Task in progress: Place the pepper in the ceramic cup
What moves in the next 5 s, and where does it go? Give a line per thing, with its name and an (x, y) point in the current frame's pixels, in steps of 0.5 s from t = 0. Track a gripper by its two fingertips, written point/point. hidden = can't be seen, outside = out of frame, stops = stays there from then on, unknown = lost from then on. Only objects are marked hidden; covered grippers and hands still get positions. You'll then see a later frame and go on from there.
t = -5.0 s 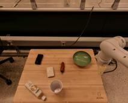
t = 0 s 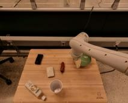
robot's right gripper: (77, 67)/(70, 56) (72, 67)/(65, 56) (70, 67)/(63, 56) (68, 67)/(62, 56) (67, 68)/(61, 57) (67, 68)/(60, 58) (66, 68)/(59, 58) (66, 68)/(58, 59) (66, 68)/(58, 60) (66, 69)/(57, 61) (64, 70)/(56, 63)

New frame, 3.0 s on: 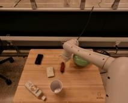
red pepper: (62, 68) (62, 68) (62, 68) (62, 68) (62, 68) (62, 69) (62, 70) (62, 71) (61, 72) (61, 73) (61, 75)
robot's right gripper: (66, 68)/(59, 58) (66, 68)/(58, 59) (66, 68)/(58, 60) (66, 69)/(57, 61) (64, 70)/(56, 63) (63, 70)/(57, 65) (62, 68)/(60, 67) (62, 65)/(61, 65) (63, 65)/(62, 64) (62, 68)/(62, 67) (62, 70)/(61, 69)

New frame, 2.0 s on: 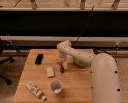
red pepper: (62, 68) (62, 69) (62, 70) (62, 71) (61, 72) (61, 73) (61, 75) (61, 76) (60, 77) (59, 79) (58, 81)
robot's right gripper: (64, 70)/(56, 63) (63, 70)/(57, 65) (62, 68)/(60, 67) (62, 65)/(61, 65) (63, 65)/(62, 64) (62, 68)/(62, 67) (62, 70)/(61, 69) (61, 72)/(60, 72) (61, 76)/(60, 75) (60, 78)/(59, 78) (59, 80)/(58, 80)

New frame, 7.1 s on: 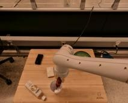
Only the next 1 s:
red pepper: (59, 82) (57, 83) (56, 83)
robot's right gripper: (60, 81)/(59, 80) (60, 83)/(55, 81) (63, 86)/(49, 79)

